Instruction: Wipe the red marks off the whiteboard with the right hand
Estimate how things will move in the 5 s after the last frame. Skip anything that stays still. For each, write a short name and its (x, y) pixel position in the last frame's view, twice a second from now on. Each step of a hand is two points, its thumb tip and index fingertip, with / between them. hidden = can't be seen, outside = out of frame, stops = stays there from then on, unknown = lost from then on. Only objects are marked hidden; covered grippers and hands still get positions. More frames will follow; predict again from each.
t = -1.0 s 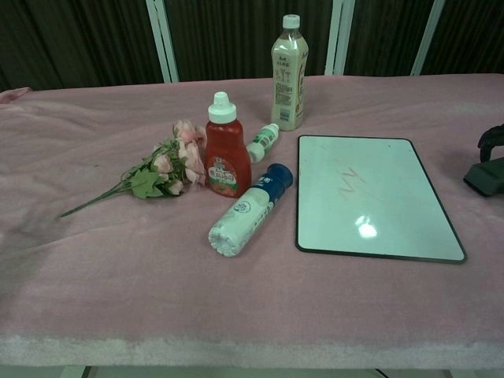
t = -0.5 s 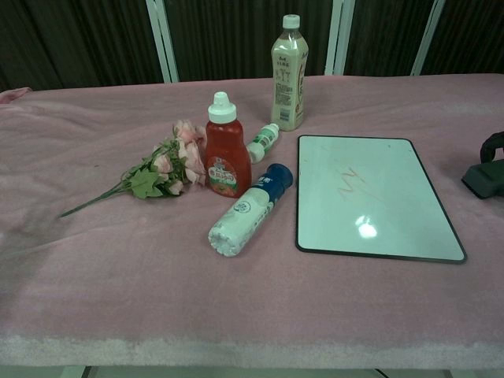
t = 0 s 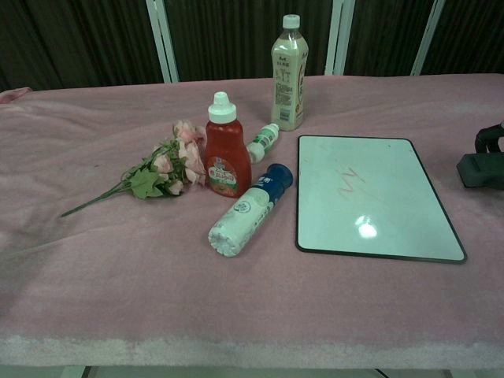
black whiteboard eraser: (492, 170) (426, 145) (366, 168) (353, 180) (357, 167) (365, 158) (354, 185) (415, 175) (502, 162) (498, 181) (490, 180)
robot hand: (484, 185)/(480, 154) (414, 159)/(410, 129) (352, 184)/(346, 154) (340, 197)/(332, 167) (341, 183)/(337, 154) (349, 171)/(345, 144) (340, 202)/(331, 171) (402, 198)/(387, 158) (493, 180)/(484, 145) (491, 198)/(480, 165) (496, 198)/(454, 129)

